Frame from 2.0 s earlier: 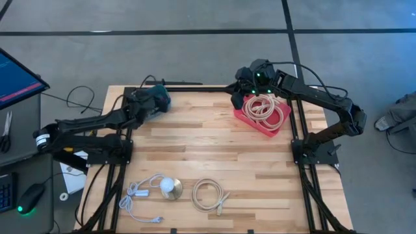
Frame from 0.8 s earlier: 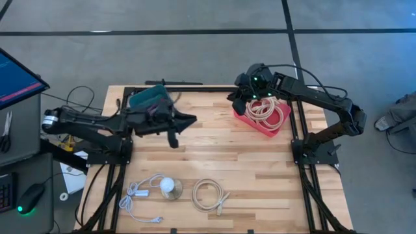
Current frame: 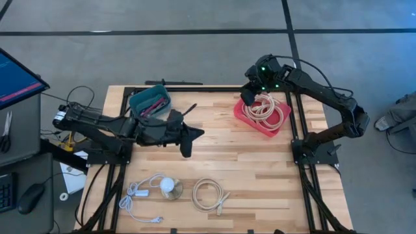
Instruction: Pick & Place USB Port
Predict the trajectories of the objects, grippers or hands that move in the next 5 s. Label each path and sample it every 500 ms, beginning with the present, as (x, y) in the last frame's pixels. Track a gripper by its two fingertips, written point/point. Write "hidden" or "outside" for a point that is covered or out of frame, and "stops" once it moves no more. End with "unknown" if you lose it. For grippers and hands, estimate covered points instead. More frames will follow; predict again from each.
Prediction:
coiled beige USB cable: (209, 196) (209, 196) (209, 196) (209, 196) (209, 196) (209, 196) (209, 196) (209, 196) (209, 195) (210, 194) (218, 194)
robot's left gripper: (204, 131)/(204, 131) (221, 135)/(221, 135) (213, 150)/(213, 150) (212, 174)/(212, 174) (206, 181)/(206, 181) (203, 179)/(203, 179) (204, 184)/(204, 184) (201, 179)/(204, 184) (200, 179)/(204, 185) (200, 181)/(201, 184) (210, 182)/(210, 182)
robot's right gripper: (239, 91)/(240, 89) (241, 88)/(243, 86) (242, 89)/(243, 88) (244, 92)/(246, 90) (247, 88)/(248, 86) (248, 86)/(249, 85) stops

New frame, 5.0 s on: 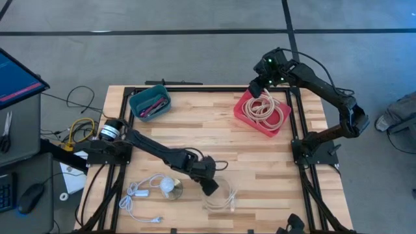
coiled beige USB cable: (218, 194) (211, 156) (205, 117) (200, 93) (202, 94) (202, 94) (203, 94) (204, 95) (204, 93) (209, 89) (238, 84)
robot's left gripper: (210, 182)/(210, 182) (209, 138)/(210, 139) (194, 104)/(194, 104) (185, 87)/(186, 88) (188, 86)/(188, 86) (188, 86)/(189, 87) (189, 87)/(190, 88) (190, 87)/(191, 88) (191, 87)/(191, 88) (191, 87)/(192, 88) (188, 85)/(193, 88)
robot's right gripper: (249, 84)/(250, 82) (259, 82)/(260, 81) (250, 86)/(251, 85) (235, 96)/(234, 95) (219, 103)/(219, 100) (215, 97)/(215, 91) (217, 96)/(218, 92) (217, 94)/(218, 90) (210, 96)/(211, 93) (212, 91)/(213, 90) (244, 85)/(246, 83)

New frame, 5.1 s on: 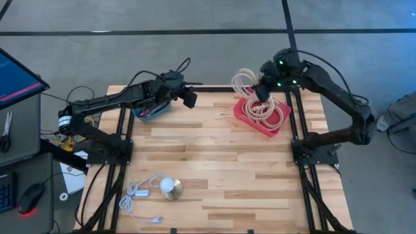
coiled beige USB cable: (246, 84) (261, 103) (255, 103) (257, 104) (258, 106) stops
robot's left gripper: (187, 84)/(192, 87) (187, 83)/(192, 87) (187, 83)/(192, 87) (187, 83)/(192, 87) (187, 83)/(192, 87) (187, 83)/(192, 87) (189, 85)/(193, 89) (184, 85)/(186, 88) (180, 94)/(181, 96) (173, 93)/(173, 95) (162, 89)/(162, 90)
robot's right gripper: (251, 87)/(252, 85) (263, 104)/(265, 102) (254, 102)/(255, 101) (254, 109)/(255, 108) (255, 111)/(259, 107) (260, 99)/(266, 92) (258, 91)/(262, 84) (260, 93)/(263, 83) (266, 94)/(269, 84) (266, 101)/(268, 91) (265, 104)/(266, 95)

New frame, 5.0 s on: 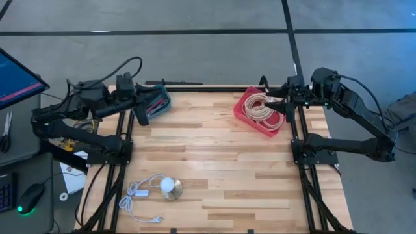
robot's left gripper: (162, 89)/(162, 90) (152, 91)/(153, 92) (142, 108)/(142, 109) (132, 115)/(132, 116) (135, 119)/(135, 120) (142, 124)/(142, 125) stops
robot's right gripper: (265, 104)/(266, 95) (270, 100)/(272, 90) (273, 101)/(275, 90) (277, 107)/(278, 97) (284, 114)/(285, 103) (286, 121)/(287, 111) (282, 122)/(282, 111) (270, 122)/(270, 112) (264, 124)/(265, 115) (263, 119)/(266, 111) (260, 122)/(264, 113)

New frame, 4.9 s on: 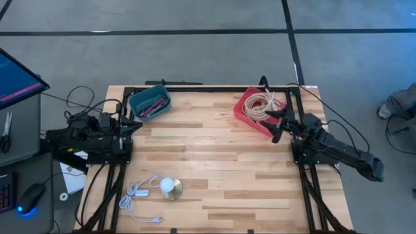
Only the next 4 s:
robot's left gripper: (143, 124)/(143, 125) (143, 124)/(143, 125) (143, 124)/(143, 125) (154, 136)/(154, 137) (159, 143)/(159, 144) stops

